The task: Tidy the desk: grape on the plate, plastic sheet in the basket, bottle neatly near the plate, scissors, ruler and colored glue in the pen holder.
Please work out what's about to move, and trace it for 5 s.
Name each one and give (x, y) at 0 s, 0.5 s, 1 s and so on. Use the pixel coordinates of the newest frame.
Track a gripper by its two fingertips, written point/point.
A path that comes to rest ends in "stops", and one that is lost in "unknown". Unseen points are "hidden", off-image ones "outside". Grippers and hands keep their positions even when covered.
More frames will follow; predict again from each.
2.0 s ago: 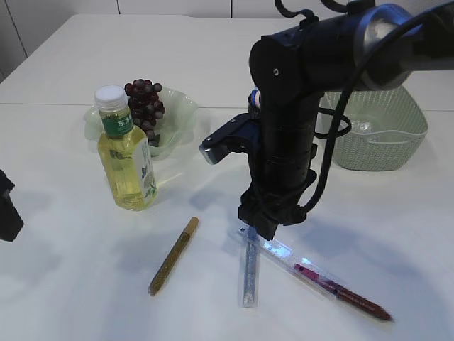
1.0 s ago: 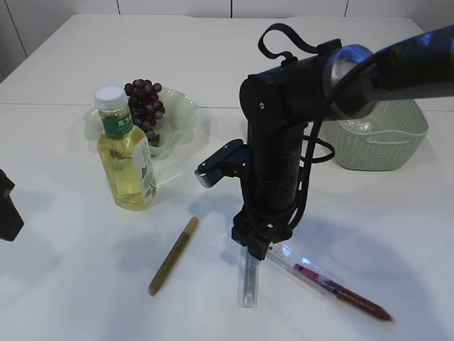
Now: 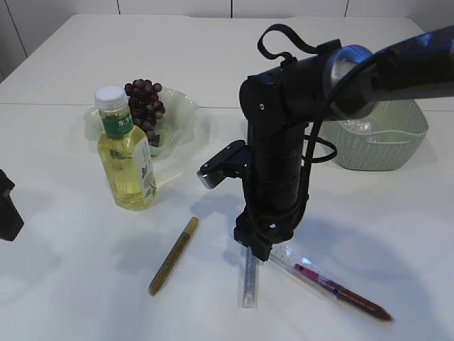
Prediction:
clear plastic ruler: (287, 263) (287, 263) (287, 263) (287, 264) (288, 252) (288, 237) (288, 171) (286, 91) (281, 40) (277, 39) (273, 81)
robot's right gripper: (263, 253)/(283, 228) (265, 261)/(285, 236) (266, 267)/(285, 242) (270, 262)/(282, 247) (271, 263)/(283, 248) (270, 239)/(282, 225) (279, 170)/(293, 164) (276, 81)/(288, 80) (272, 13)/(286, 11) (271, 30)/(284, 26) (268, 61)/(282, 54)

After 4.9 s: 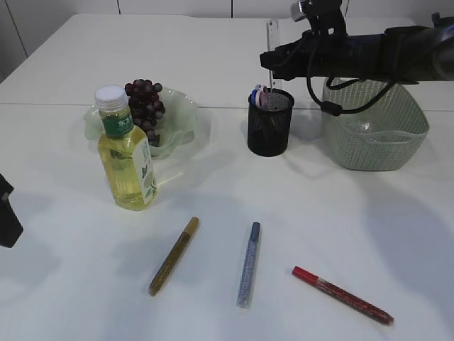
clear plastic ruler: (275, 75) (265, 107) stops
robot's right gripper: (269, 59)/(281, 53) (267, 61)/(287, 56) (304, 74)/(328, 71) (343, 123)/(373, 113) (341, 242)/(362, 222) (330, 270)/(342, 244) (325, 290)/(336, 265) (322, 288)/(333, 265) (320, 289)/(331, 266) (319, 286)/(328, 267) (321, 287)/(327, 275)

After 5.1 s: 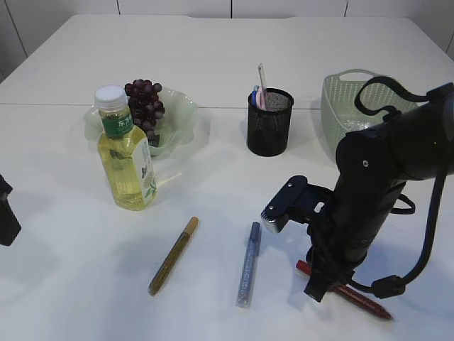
red glitter glue pen: (344, 290) (332, 271) (307, 187) (293, 90) (284, 51) (276, 84) (270, 114) (270, 114) (270, 114) hidden hidden
robot's right gripper: (322, 286)/(327, 276) (315, 275)/(320, 266) (282, 172)/(288, 168) (290, 47)/(298, 46) (283, 36)/(290, 35) (273, 48)/(281, 47) (267, 52)/(289, 49) (284, 65)/(308, 65) (269, 121)/(300, 120) (215, 190)/(249, 188) (225, 238)/(257, 233)

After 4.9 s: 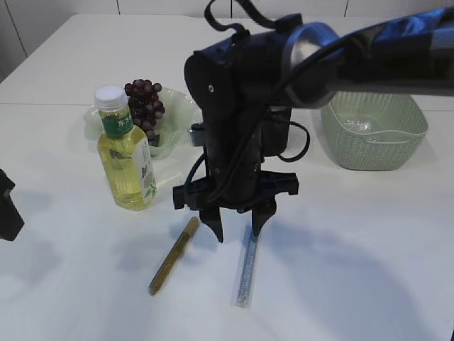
silver glitter glue pen: (249, 264) (249, 264) (249, 264) (249, 264) (249, 264) (249, 264) (248, 264) (249, 264) (256, 247) (272, 210) (287, 173)
robot's right gripper: (224, 233)/(256, 228) (231, 224)/(261, 222) (232, 220)/(262, 220) (238, 226)/(267, 227) (239, 233)/(268, 234) (241, 237)/(268, 238) (246, 238)/(262, 239) (249, 238)/(259, 239) (249, 239)/(258, 239) (256, 210)/(265, 210) (281, 154)/(290, 155)

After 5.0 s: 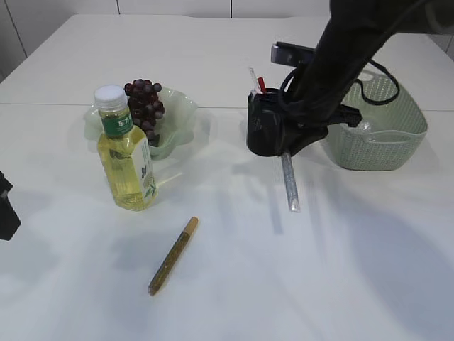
silver glitter glue pen: (288, 170) (283, 127) (278, 83) (284, 53) (281, 68) (270, 115) stops
robot's left gripper: outside/(11, 231) outside/(11, 231) outside/(11, 231) outside/(11, 231) outside/(14, 227) outside/(14, 227) outside/(14, 227) outside/(17, 225) (9, 215)/(41, 223) (97, 219)/(128, 232) (139, 249)/(168, 260)
robot's right gripper: (281, 150)/(290, 151) (278, 112)/(285, 114) (277, 59)/(283, 60) (287, 24)/(294, 24) (285, 33)/(292, 32) (281, 36)/(296, 34) (288, 55)/(304, 54) (313, 76)/(335, 72) (347, 122)/(371, 116) (363, 141)/(387, 134) (363, 141)/(387, 134)

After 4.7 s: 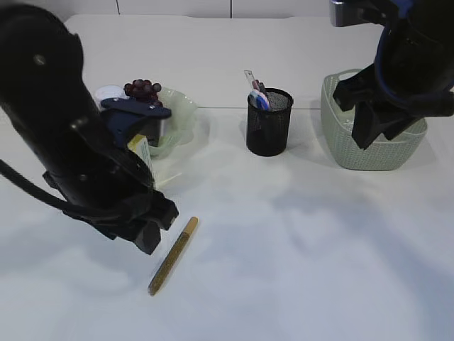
gold glitter glue pen: (173, 256) (173, 256) (173, 256) (173, 256) (173, 256) (173, 256) (174, 239) (175, 216) (182, 180) (201, 118) (218, 93)
robot's left gripper: (124, 236)/(154, 248) (149, 254)/(178, 263) (152, 272)/(179, 278) (156, 265)/(182, 272) (158, 265)/(183, 272) (157, 272)/(178, 278) (163, 276)/(167, 277) (166, 261)/(169, 261) (175, 198)/(178, 199) (197, 135)/(201, 135) (222, 124)/(225, 124)
robot's right gripper: (363, 141)/(387, 134) (362, 141)/(387, 134) (362, 141)/(387, 134) (365, 140)/(389, 133) (365, 140)/(390, 133) (364, 139)/(389, 132) (364, 139)/(389, 132) (356, 127)/(380, 120) (318, 101)/(343, 99) (265, 58)/(291, 68) (244, 26)/(269, 44)

